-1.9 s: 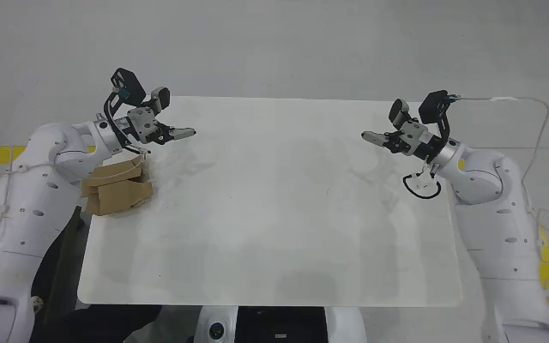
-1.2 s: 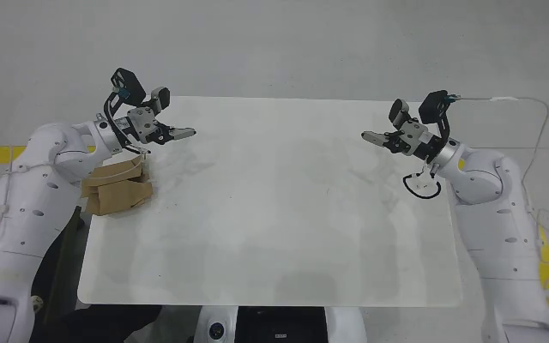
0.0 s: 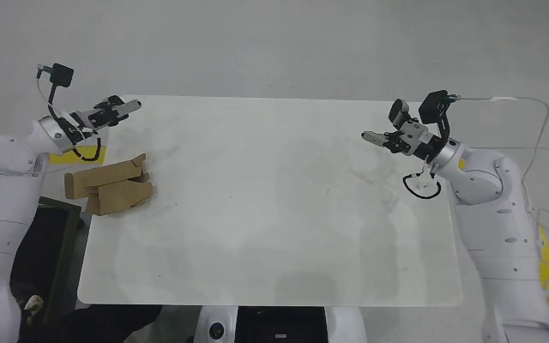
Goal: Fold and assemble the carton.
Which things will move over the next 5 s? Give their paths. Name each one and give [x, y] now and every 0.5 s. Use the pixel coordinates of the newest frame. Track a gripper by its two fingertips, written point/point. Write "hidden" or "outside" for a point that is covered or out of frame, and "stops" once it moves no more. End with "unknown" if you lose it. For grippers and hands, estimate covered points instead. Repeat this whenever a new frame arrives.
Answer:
brown cardboard carton: [112, 184] [112, 184] [112, 184] [112, 184] [112, 184] [116, 175] [130, 148] [165, 122] [205, 118] [234, 134] [258, 150]
robot's left gripper: [124, 105]/[139, 103] [89, 114]/[95, 94] [49, 139]/[63, 116] [58, 177]/[77, 153] [69, 196]/[86, 172] [81, 174]/[82, 170] [86, 128]/[85, 128] [125, 102]/[125, 102] [167, 86]/[166, 86] [214, 104]/[214, 104] [229, 113]/[229, 113]

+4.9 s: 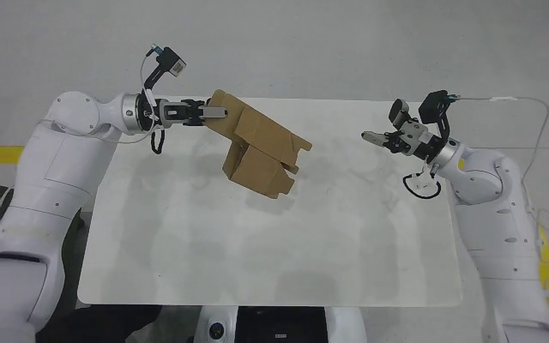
brown cardboard carton: [257, 147] [260, 162] [262, 177] [273, 208] [277, 214] [282, 221] [281, 224] [280, 225] [284, 201] [290, 173] [293, 149]
robot's left gripper: [229, 112]/[229, 112] [229, 113]/[229, 113] [239, 141]/[239, 141] [259, 173]/[259, 173] [263, 175]/[263, 175] [269, 180]/[269, 180] [272, 184]/[272, 184] [272, 183]/[272, 188] [260, 156]/[257, 168] [259, 153]/[258, 175] [263, 161]/[263, 183]
robot's right gripper: [362, 137]/[388, 105] [362, 137]/[388, 105] [347, 146]/[360, 117] [318, 174]/[313, 145] [302, 207]/[289, 172] [288, 226]/[275, 200] [277, 224]/[272, 213] [273, 221]/[273, 220] [279, 198]/[279, 198] [299, 152]/[299, 151] [295, 140]/[294, 140]

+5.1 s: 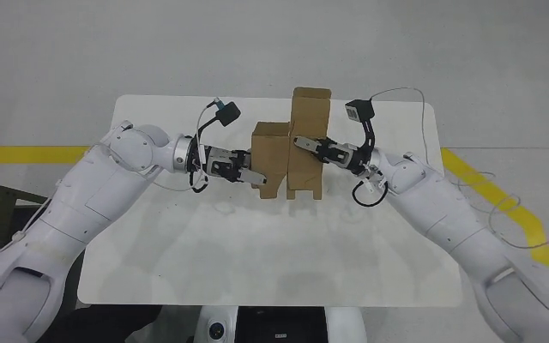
brown cardboard carton: [293, 147] [295, 144] [293, 163] [288, 199] [285, 211] [285, 207] [287, 178] [290, 150] [290, 144] stops
robot's left gripper: [264, 162]/[264, 182] [270, 174]/[270, 174] [266, 188]/[266, 188] [259, 219]/[259, 219] [255, 226]/[255, 226] [252, 225]/[252, 225] [244, 173]/[244, 176] [251, 157]/[249, 158] [250, 154]/[247, 154] [249, 146]/[239, 136] [249, 143]/[240, 131]
robot's right gripper: [294, 139]/[294, 139] [296, 134]/[296, 134] [319, 147]/[311, 136] [330, 170]/[319, 161] [315, 187]/[310, 185] [311, 189]/[311, 189] [326, 158]/[326, 158] [317, 138]/[317, 138] [321, 134]/[321, 134] [317, 135]/[317, 135] [314, 135]/[314, 135]

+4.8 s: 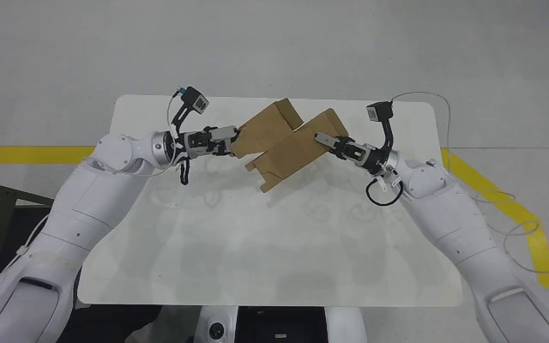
brown cardboard carton: [288, 143] [287, 144] [287, 144] [277, 151] [273, 168] [277, 188] [278, 190] [279, 193] [283, 193] [287, 191] [291, 189]
robot's left gripper: [246, 143]/[235, 130] [250, 144]/[247, 136] [249, 145]/[249, 142] [246, 140]/[246, 140] [252, 162]/[252, 161] [262, 185]/[262, 185] [264, 184]/[264, 184] [266, 187]/[266, 187] [266, 188]/[266, 188] stops
robot's right gripper: [315, 135]/[315, 134] [313, 135]/[313, 135] [312, 135]/[312, 135] [314, 138]/[313, 136] [347, 149]/[334, 140] [318, 175]/[306, 172] [306, 190]/[302, 186] [301, 187]/[298, 183] [295, 186]/[291, 182] [288, 189]/[285, 185] [282, 190]/[282, 190]

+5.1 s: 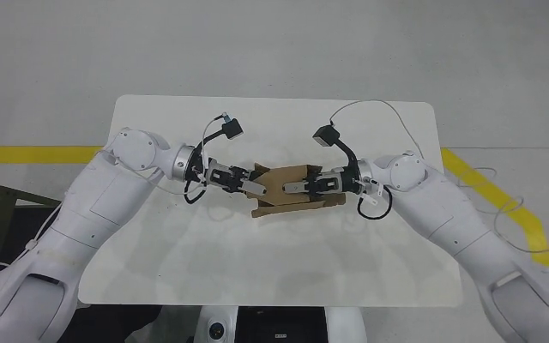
brown cardboard carton: [292, 189] [297, 181] [293, 179] [288, 181] [295, 173] [295, 174] [295, 174] [294, 171] [293, 167] [292, 161] [290, 153]
robot's left gripper: [263, 186]/[265, 192] [263, 183]/[256, 185] [269, 181]/[253, 178] [273, 182]/[258, 178] [266, 177]/[252, 172] [261, 174]/[250, 170] [262, 176]/[252, 172] [265, 182]/[256, 180] [264, 176]/[255, 175] [267, 180]/[259, 180] [272, 190]/[265, 191]
robot's right gripper: [283, 189]/[282, 189] [287, 180]/[287, 180] [283, 178]/[283, 178] [277, 181]/[277, 181] [286, 173]/[286, 173] [275, 194]/[275, 193] [282, 181]/[282, 181] [293, 160]/[293, 160] [285, 169]/[285, 169] [288, 159]/[288, 159] [284, 152]/[284, 152]

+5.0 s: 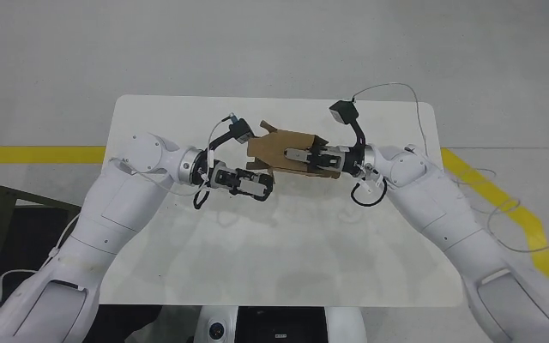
brown cardboard carton: [290, 153] [287, 152] [297, 153] [308, 155] [297, 164] [284, 172] [277, 176] [274, 177] [273, 177] [273, 176] [288, 152]
robot's left gripper: [272, 190]/[265, 191] [271, 187]/[264, 189] [266, 183]/[260, 184] [245, 165]/[247, 167] [240, 166]/[246, 168] [246, 169]/[251, 173] [247, 168]/[251, 172] [247, 167]/[250, 170] [247, 167]/[250, 169] [247, 167]/[250, 169] [246, 170]/[251, 174]
robot's right gripper: [284, 152]/[284, 152] [276, 160]/[276, 160] [290, 150]/[290, 150] [306, 154]/[306, 154] [294, 167]/[294, 167] [281, 172]/[281, 172] [271, 179]/[271, 179] [269, 181]/[268, 180] [266, 183]/[266, 183] [267, 181]/[267, 181] [291, 148]/[291, 148]

